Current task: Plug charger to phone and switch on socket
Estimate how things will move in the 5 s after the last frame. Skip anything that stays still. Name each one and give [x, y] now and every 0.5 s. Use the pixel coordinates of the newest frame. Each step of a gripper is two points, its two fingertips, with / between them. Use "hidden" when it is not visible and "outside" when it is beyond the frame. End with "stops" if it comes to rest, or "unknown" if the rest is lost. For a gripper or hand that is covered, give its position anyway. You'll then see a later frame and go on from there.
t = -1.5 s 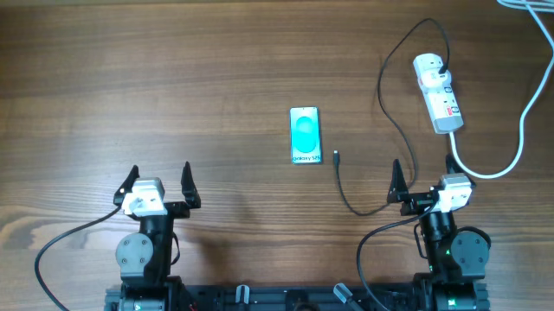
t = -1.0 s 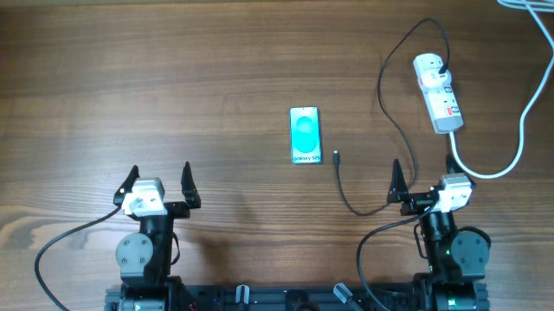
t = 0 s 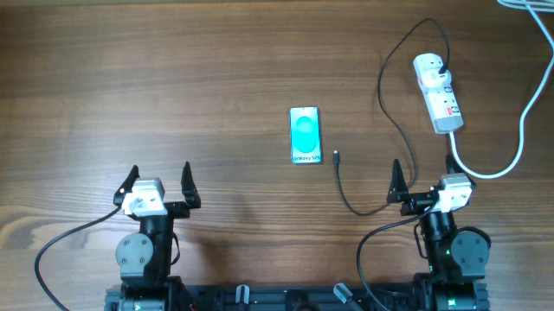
robot's left gripper: [139, 167]/[186, 164] [137, 167]/[184, 163] [172, 160]/[203, 198] [134, 133]/[166, 148] [169, 80]/[209, 62] [250, 112]/[295, 101] [273, 105]/[315, 95] [292, 124]/[332, 119] [286, 132]/[325, 129] [288, 133]/[326, 132] [287, 136]/[324, 135]

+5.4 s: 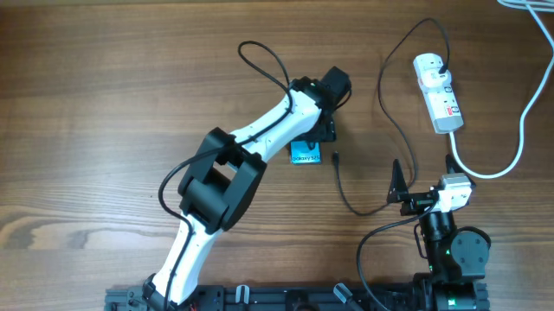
phone with teal screen: [305, 136] [289, 133] [289, 133] [288, 132] [285, 131] stops
robot's left gripper: [281, 139]/[318, 136] [265, 138]/[303, 132] [271, 143]/[307, 136] [276, 143]/[304, 137] [266, 138]/[297, 130] [270, 134]/[297, 129] [267, 131]/[297, 128] [266, 132]/[303, 130] [265, 135]/[302, 131] [270, 136]/[306, 133] [270, 135]/[304, 133]

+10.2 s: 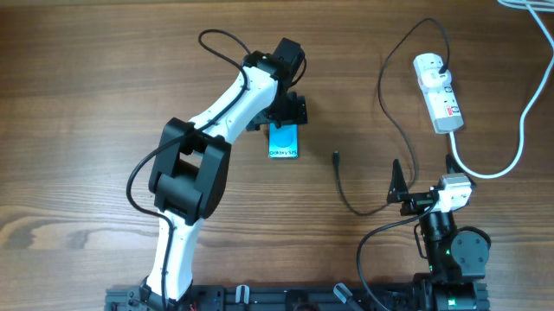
phone with teal screen: [282, 130] [282, 130] [282, 130] [282, 130] [283, 130] [278, 128] [291, 126] [299, 125] [299, 125] [298, 126] [293, 127]
robot's left gripper: [262, 127]/[299, 123] [268, 124]/[306, 124] [268, 125]/[305, 124] [271, 129]/[300, 129] [272, 131]/[297, 130] [267, 128]/[293, 123] [275, 128]/[300, 115] [285, 123]/[324, 120] [278, 120]/[316, 116] [280, 124]/[317, 121] [276, 127]/[306, 124]
robot's right gripper: [397, 161]/[445, 156] [397, 161]/[444, 156] [413, 152]/[409, 166] [383, 166]/[391, 168] [364, 160]/[386, 168] [355, 163]/[382, 175] [362, 161]/[399, 172] [387, 140]/[428, 155] stops

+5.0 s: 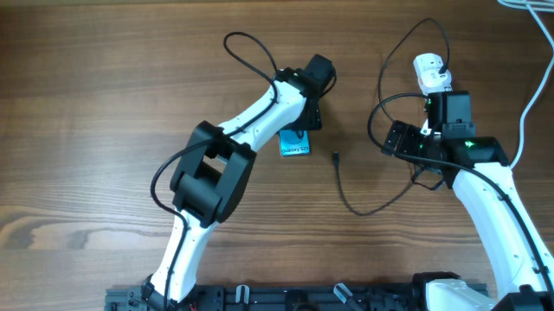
phone with teal screen: [293, 127] [286, 129] [286, 129] [279, 132] [280, 133] [285, 133] [284, 134] [280, 138] stops
robot's left gripper: [276, 127]/[306, 124] [273, 128]/[301, 125] [274, 128]/[300, 125] [268, 132]/[294, 126] [268, 130]/[295, 124] [274, 129]/[301, 125] [271, 132]/[306, 128] [267, 137]/[302, 133] [264, 138]/[300, 135] [260, 144]/[295, 142] [266, 141]/[289, 140]

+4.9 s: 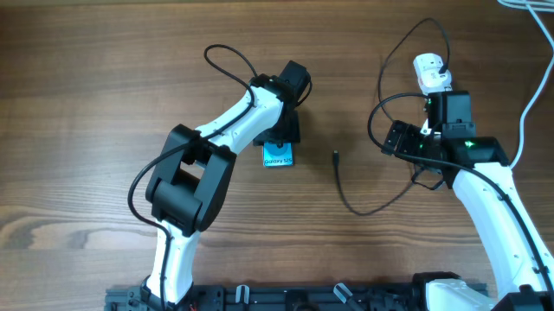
phone with teal screen: [277, 137] [276, 143] [276, 135] [277, 115] [278, 95] [279, 79] [279, 79] [279, 79] hidden hidden hidden
robot's left gripper: [267, 141]/[289, 140] [266, 146]/[289, 144] [269, 140]/[292, 133] [277, 114]/[287, 94] [279, 97]/[280, 73] [277, 91]/[280, 65] stops
robot's right gripper: [390, 140]/[431, 154] [390, 140]/[431, 154] [390, 140]/[431, 154] [390, 140]/[431, 154] [344, 118]/[374, 128] [349, 133]/[388, 147] [318, 95]/[353, 97] [260, 86]/[301, 83] [268, 78]/[292, 78] [275, 76]/[291, 76] [282, 75]/[283, 76]

